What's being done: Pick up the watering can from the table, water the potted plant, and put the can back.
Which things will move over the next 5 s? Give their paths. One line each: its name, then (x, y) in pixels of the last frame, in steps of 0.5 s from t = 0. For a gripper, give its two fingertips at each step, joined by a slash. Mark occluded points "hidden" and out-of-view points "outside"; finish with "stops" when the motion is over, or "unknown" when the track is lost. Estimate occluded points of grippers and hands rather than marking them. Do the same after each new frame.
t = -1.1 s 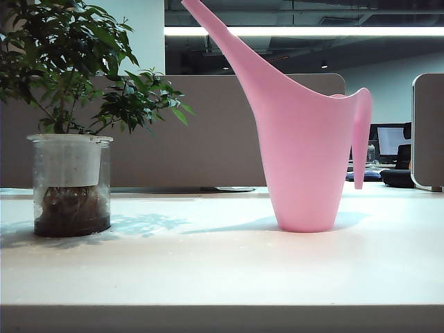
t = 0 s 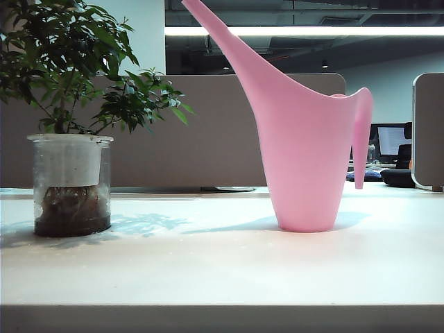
pink watering can: (300, 132) (300, 132) (300, 132) (300, 132) (301, 131) (306, 113) (291, 66) (241, 54) (244, 67) (271, 62) (291, 62)
robot's right gripper: outside outside (405, 120)/(419, 122) (371, 159)/(396, 168) (333, 146)/(355, 152) (343, 146)/(352, 148) (356, 64)/(369, 65) (294, 6)/outside (285, 22)/(296, 11) (328, 40)/(342, 34) (349, 91)/(363, 94)

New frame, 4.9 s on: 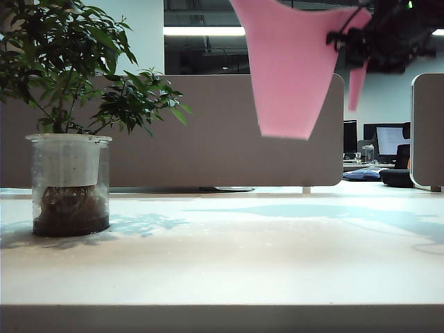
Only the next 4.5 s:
pink watering can: (291, 46) (291, 99) (291, 127) (293, 134) stops
robot's right gripper: (347, 67)/(360, 69) (360, 127)/(375, 129) (362, 138)/(377, 139) (361, 150)/(382, 150) (387, 96)/(412, 96) outside outside outside outside outside

